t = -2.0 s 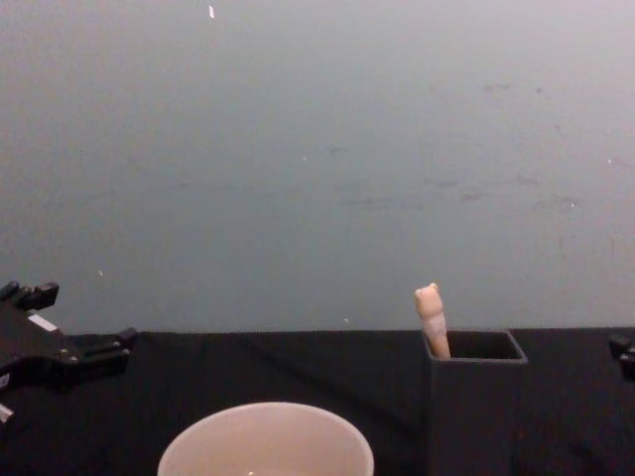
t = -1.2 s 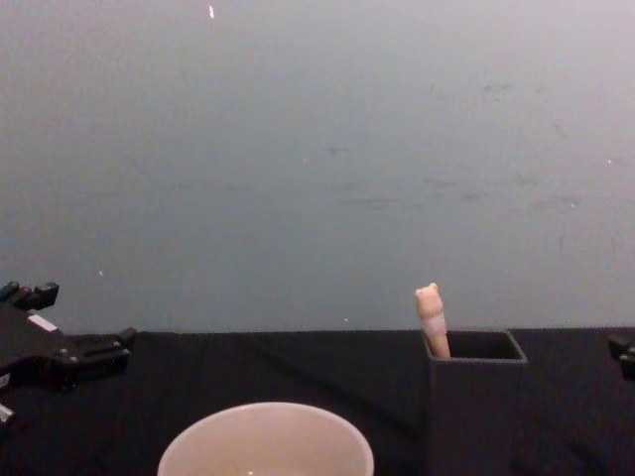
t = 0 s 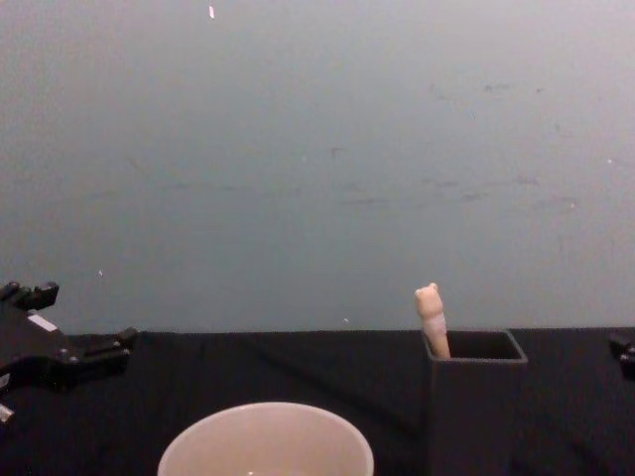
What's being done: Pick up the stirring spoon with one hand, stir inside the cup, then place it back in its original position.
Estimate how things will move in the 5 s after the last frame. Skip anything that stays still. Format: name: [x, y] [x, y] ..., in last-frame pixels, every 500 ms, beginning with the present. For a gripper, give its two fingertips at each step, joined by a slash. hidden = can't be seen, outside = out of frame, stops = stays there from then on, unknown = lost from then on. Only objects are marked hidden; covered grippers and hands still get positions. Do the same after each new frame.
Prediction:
metal spoon with beige bear handle: [452, 395] [452, 395] [452, 395] [452, 395] [452, 395] [452, 395] [452, 395] [452, 395] [453, 394] [453, 391] [453, 359]
robot's right gripper: [621, 344]/outside [608, 327]/outside [558, 278]/[623, 247] [470, 304]/[526, 267] [425, 333]/[482, 296] [396, 325]/[454, 290] [393, 331]/[451, 299] [395, 331]/[453, 298] [404, 324]/[441, 304] [419, 317]/[432, 310] [425, 301]/[439, 294]

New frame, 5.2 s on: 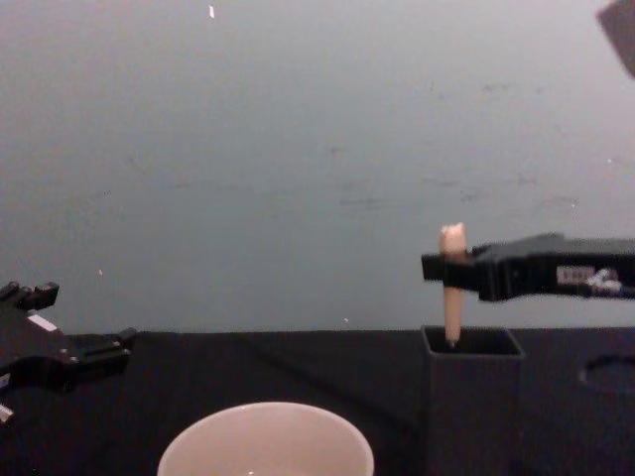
metal spoon with beige bear handle: [452, 339] [443, 244] [391, 215] [328, 268] [274, 339] [256, 389] [269, 395] [293, 401] [290, 415] [268, 419] [275, 405]
robot's right gripper: [431, 266]/[445, 260] [437, 159]/[451, 156] [386, 124]/[402, 121] [290, 203]/[307, 197] [257, 263]/[274, 255] [235, 315]/[253, 304] [243, 323]/[261, 312] [275, 327]/[292, 316] [277, 333]/[294, 322] [226, 347]/[245, 334] [238, 327]/[257, 316]

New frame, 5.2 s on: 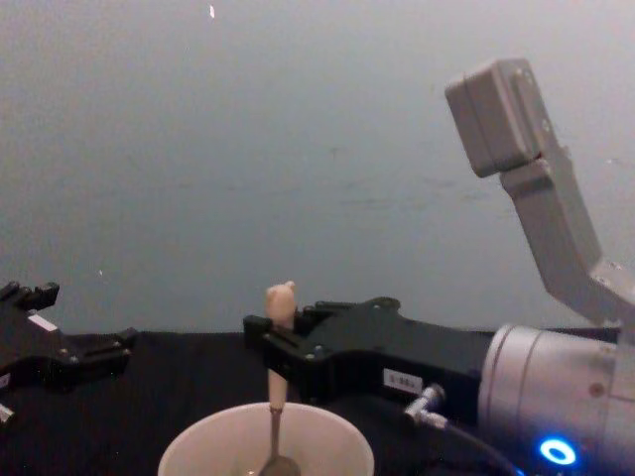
metal spoon with beige bear handle: [278, 400] [270, 407] [263, 414] [257, 416] [256, 399] [291, 397] [302, 413] [264, 434] [248, 419] [287, 397] [288, 358]
robot's right gripper: [257, 326]/[274, 316] [296, 326]/[313, 316] [277, 347]/[295, 335] [232, 338]/[251, 326] [233, 325]/[251, 314] [277, 320]/[295, 310] [290, 334]/[307, 323] [243, 354]/[261, 341] [224, 346]/[243, 334] [266, 324]/[284, 314] [270, 285]/[288, 276]

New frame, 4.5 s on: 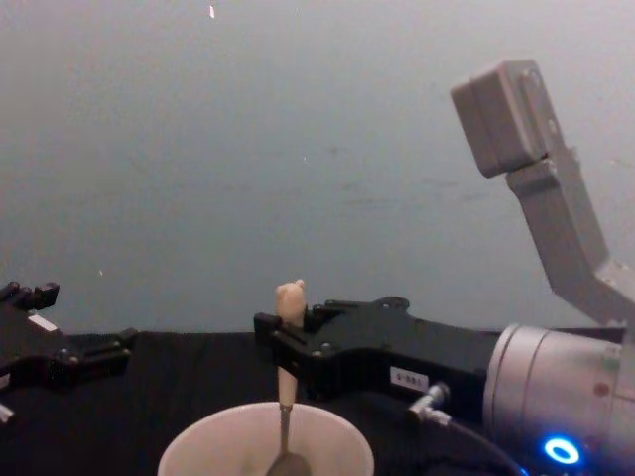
metal spoon with beige bear handle: [287, 397] [288, 358] [345, 230] [429, 179] [469, 214] [467, 271] [464, 321] [460, 346] [456, 372] [452, 392] [452, 394]
robot's right gripper: [266, 324]/[284, 314] [270, 285]/[288, 276] [316, 134]/[335, 129] [428, 102]/[446, 98] [472, 135]/[490, 130] [459, 186]/[476, 180] [445, 253]/[462, 246] [442, 295]/[459, 288] [444, 309]/[461, 302] [434, 311]/[467, 297] [416, 317]/[483, 289]

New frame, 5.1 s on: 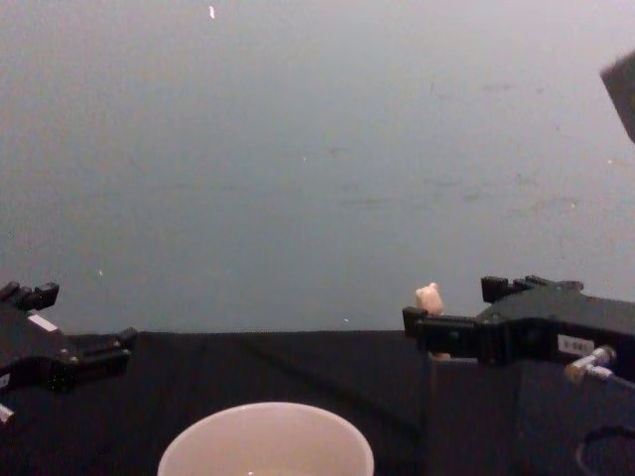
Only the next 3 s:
robot's right gripper: [413, 319]/[487, 288] [449, 196]/[530, 181] [553, 265]/outside [548, 302]/[630, 284] [549, 299]/[632, 280] stops

